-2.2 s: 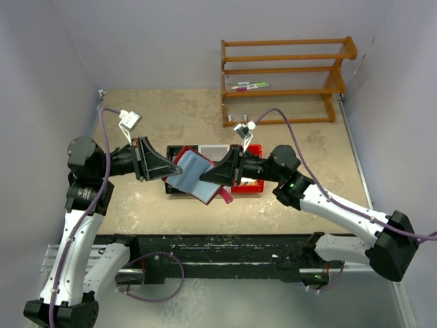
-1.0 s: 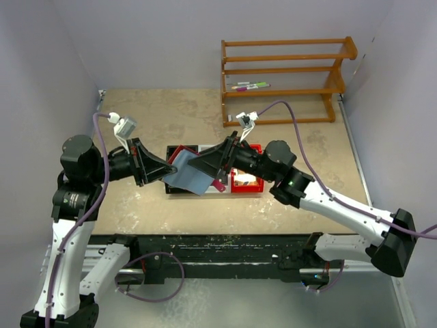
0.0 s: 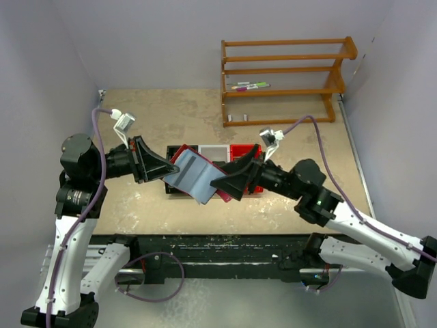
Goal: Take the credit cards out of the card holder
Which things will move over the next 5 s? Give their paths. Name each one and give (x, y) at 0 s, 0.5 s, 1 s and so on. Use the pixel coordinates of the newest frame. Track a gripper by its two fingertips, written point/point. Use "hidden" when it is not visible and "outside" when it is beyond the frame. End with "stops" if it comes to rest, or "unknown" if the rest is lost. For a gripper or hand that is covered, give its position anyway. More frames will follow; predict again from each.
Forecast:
red card holder with blue sleeves: (194, 174) (193, 174) (191, 175) (191, 177) (192, 178) (191, 179) (189, 176) (181, 171) (179, 172) (181, 176) (185, 177)
robot's left gripper: (179, 166)/(179, 167) (179, 166)/(179, 166) (179, 167)/(179, 167) (180, 167)/(180, 169) (180, 166)/(181, 168) (181, 165)/(182, 166) (182, 165)/(182, 165) (171, 157)/(172, 158) (172, 163)/(173, 164) (172, 166)/(173, 167) (175, 166)/(176, 167)
robot's right gripper: (211, 181)/(218, 168) (187, 164)/(198, 154) (194, 174)/(195, 172) (195, 176)/(195, 174) (196, 177)/(196, 176) (195, 178)/(196, 178) (197, 181)/(198, 176) (198, 182)/(203, 169) (185, 174)/(192, 165) (180, 164)/(187, 160) (184, 165)/(189, 160)

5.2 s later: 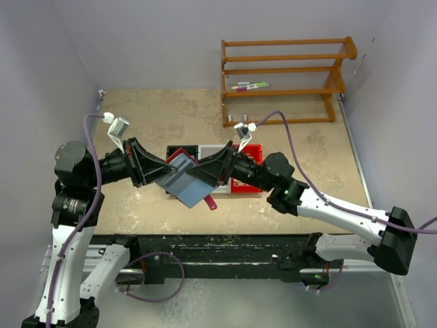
red card holder with blue sleeves: (186, 178) (188, 180) (186, 176) (188, 178) (188, 178) (187, 180) (187, 187) (190, 184) (192, 174) (182, 173) (182, 181)
silver VIP card: hidden hidden hidden (200, 191) (200, 191) (198, 193) (197, 203) (199, 200) (199, 192) (187, 190) (186, 198)
robot's left gripper: (177, 166)/(177, 167) (179, 165)/(179, 166) (179, 163)/(179, 163) (179, 164)/(179, 165) (179, 164)/(179, 164) (179, 165)/(179, 165) (178, 172)/(178, 172) (180, 167)/(180, 172) (179, 168)/(180, 176) (179, 171)/(180, 173) (180, 179)/(180, 180)
robot's right gripper: (188, 169)/(193, 163) (200, 176)/(205, 168) (196, 172)/(200, 166) (208, 176)/(214, 167) (222, 180)/(232, 165) (195, 190)/(200, 171) (184, 179)/(184, 178) (189, 173)/(189, 172) (198, 161)/(198, 160) (185, 161)/(185, 161) (192, 172)/(195, 158)

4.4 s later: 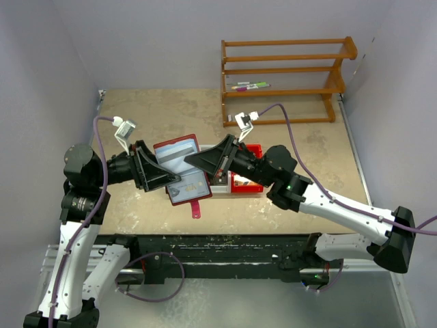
red card holder with blue sleeves: (182, 170) (182, 179) (185, 174) (189, 160) (192, 149) (191, 154) (188, 155) (185, 160) (186, 166) stops
silver VIP card: (188, 187) (186, 195) (184, 190) (182, 175) (180, 163) (180, 166) (178, 166) (178, 169) (179, 175) stops
robot's left gripper: (179, 169)/(180, 175) (180, 176)/(180, 177) (180, 185)/(180, 186) (181, 175)/(181, 188) (182, 172)/(182, 177) (181, 168)/(181, 170) (181, 167)/(181, 167) (181, 174)/(181, 175) (182, 177)/(183, 177) (183, 180)/(183, 181) (182, 181)/(182, 181)
robot's right gripper: (185, 157)/(186, 157) (191, 172)/(196, 162) (190, 179)/(189, 169) (187, 166)/(187, 165) (206, 143)/(206, 143) (204, 151)/(204, 151) (218, 150)/(222, 147) (207, 152)/(211, 147) (191, 176)/(191, 173) stops

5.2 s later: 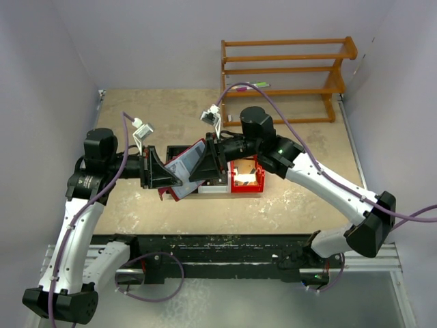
silver VIP card: (179, 178) (179, 178) (180, 178) (181, 179) (181, 179) (182, 178) (182, 179) (184, 178) (186, 178) stops

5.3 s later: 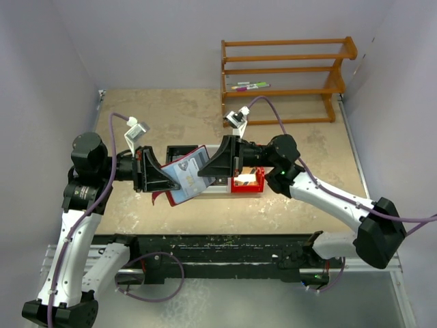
red card holder with blue sleeves: (188, 176) (187, 176) (185, 172) (183, 168) (182, 167) (181, 168) (181, 169) (183, 170) (189, 174) stops
silver VIP card: (190, 177) (197, 174) (220, 164) (212, 157) hidden hidden hidden hidden hidden hidden hidden
robot's left gripper: (180, 185)/(180, 185) (180, 184)/(180, 185) (182, 179)/(182, 180) (179, 176)/(179, 177) (178, 177)/(178, 178) (176, 179)/(176, 180) (176, 180)/(176, 181) (175, 182)/(175, 182) stops
robot's right gripper: (198, 172)/(198, 172) (201, 170)/(201, 170) (232, 160)/(232, 160) (225, 151)/(225, 151) (187, 155)/(187, 155) (178, 157)/(178, 157) (180, 154)/(187, 156) (187, 153)/(188, 151) (216, 165)/(209, 160) (222, 164)/(214, 159) (224, 167)/(217, 162)

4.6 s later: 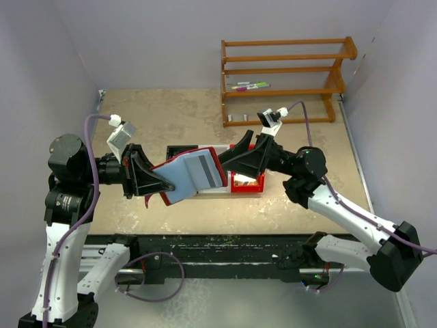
red card holder with blue sleeves: (189, 176) (188, 173) (189, 172) (189, 170) (190, 171) (187, 171) (185, 169) (185, 171) (186, 169) (182, 163) (184, 158)
robot's left gripper: (175, 183)/(175, 184) (175, 183)/(175, 184) (176, 181)/(176, 182) (176, 180)/(176, 181) (176, 179)/(176, 180) (176, 179)/(176, 180) (176, 178)/(176, 179) (176, 178)/(176, 179) (176, 177)/(176, 178) (177, 171)/(177, 174) (177, 165)/(181, 176)
robot's right gripper: (222, 164)/(215, 159) (223, 166)/(217, 161) (216, 161)/(216, 161) (213, 161)/(213, 161) (219, 167)/(218, 167) (210, 165)/(210, 165) (207, 164)/(207, 162) (205, 171)/(205, 167) (201, 173)/(200, 168) (199, 165)/(199, 164) (202, 158)/(203, 158)

